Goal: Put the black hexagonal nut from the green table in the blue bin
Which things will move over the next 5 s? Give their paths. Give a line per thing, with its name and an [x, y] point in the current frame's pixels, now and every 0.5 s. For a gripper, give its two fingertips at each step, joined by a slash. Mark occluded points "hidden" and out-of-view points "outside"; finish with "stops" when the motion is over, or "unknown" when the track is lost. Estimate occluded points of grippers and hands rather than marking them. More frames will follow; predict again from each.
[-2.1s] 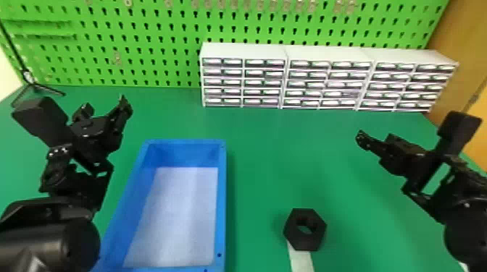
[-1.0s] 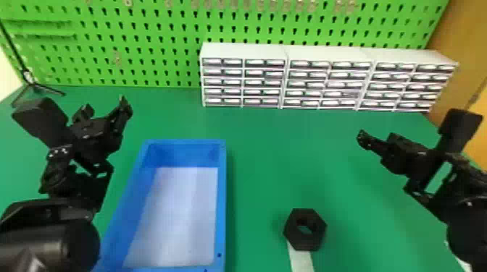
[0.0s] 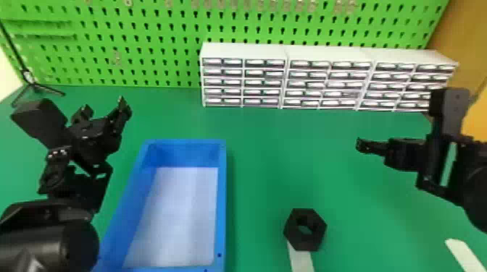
robot's left gripper: [92, 106]/[123, 99] [92, 105]/[123, 99] [90, 107]/[122, 100] [86, 107]/[117, 100] [77, 109]/[109, 102] [73, 112]/[105, 104] [66, 114]/[99, 106] [56, 120]/[90, 112] [50, 121]/[85, 112] stops
robot's right gripper: [357, 142]/[388, 143] [345, 153]/[377, 154] [343, 165]/[376, 165] [336, 176]/[368, 175] [334, 188]/[367, 186] [331, 200]/[363, 195] [328, 207]/[359, 201] [330, 211]/[361, 204] [334, 212]/[365, 205] [333, 211]/[364, 203] [329, 210]/[360, 202]

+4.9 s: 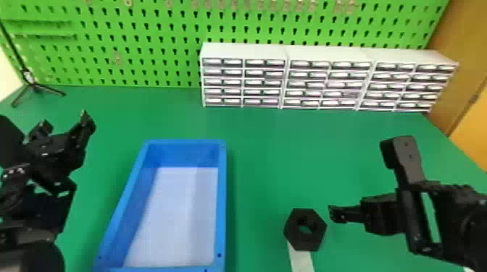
robot's left gripper: [51, 121]/[86, 113] [51, 121]/[86, 113] [50, 121]/[86, 112] [54, 118]/[89, 110] [60, 113]/[95, 105] [64, 109]/[99, 102] [67, 108]/[101, 101] stops
robot's right gripper: [329, 210]/[360, 202] [328, 210]/[359, 202] [328, 209]/[358, 201] [327, 205]/[357, 197] [326, 197]/[357, 190] [323, 199]/[354, 194] [318, 205]/[347, 199] [310, 210]/[338, 204] [309, 216]/[337, 210] [309, 220]/[337, 214] [308, 225]/[336, 219]

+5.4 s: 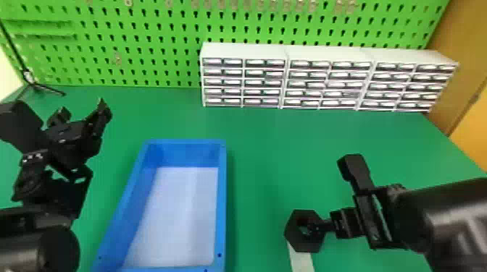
black hexagonal nut: [305, 231] [308, 234] [309, 237] [313, 235] [314, 233] [319, 228] [334, 198] [341, 157] [296, 143] [254, 138] [223, 151]
robot's left gripper: [69, 108]/[103, 101] [69, 108]/[103, 101] [69, 109]/[103, 101] [70, 108]/[104, 101] [72, 109]/[105, 102] [72, 109]/[105, 102] [73, 110]/[106, 103] [76, 112]/[109, 105] [79, 112]/[112, 106] stops
robot's right gripper: [309, 229]/[337, 223] [311, 233]/[339, 227] [312, 235]/[339, 229] [318, 233]/[328, 230] [319, 230]/[326, 228] [322, 228]/[330, 226] [339, 198]/[347, 197] [350, 151]/[358, 151] [315, 125]/[323, 124] [256, 134]/[263, 131] [227, 147]/[234, 144]

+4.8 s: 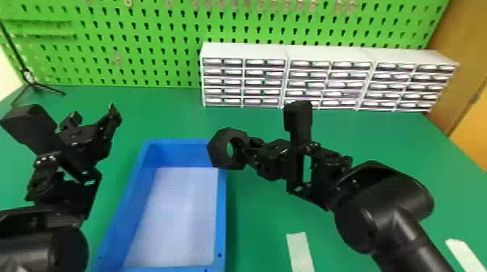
black hexagonal nut: [229, 149] [211, 157] [201, 160] [195, 170] [195, 168] [196, 162] stops
robot's right gripper: [234, 144]/[241, 141] [216, 151]/[223, 147] [206, 154]/[213, 149] [202, 157]/[213, 149] [200, 165]/[225, 148] [202, 163]/[226, 147] [221, 152]/[245, 140] [263, 135]/[288, 129] [298, 133]/[323, 133] [327, 139]/[353, 142] [341, 143]/[367, 147]

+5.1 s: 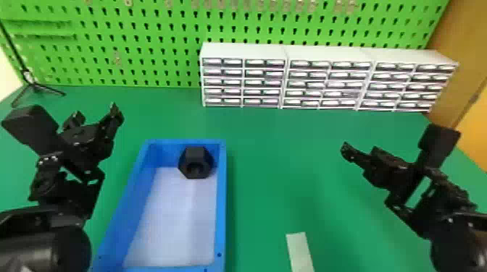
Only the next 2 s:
robot's left gripper: [84, 112]/[115, 105] [84, 111]/[116, 104] [67, 105]/[100, 97] [55, 99]/[89, 91] [50, 90]/[86, 83]
robot's right gripper: [344, 144]/[370, 148] [351, 142]/[379, 146] [354, 134]/[382, 138] [354, 127]/[382, 131] [342, 125]/[369, 127]

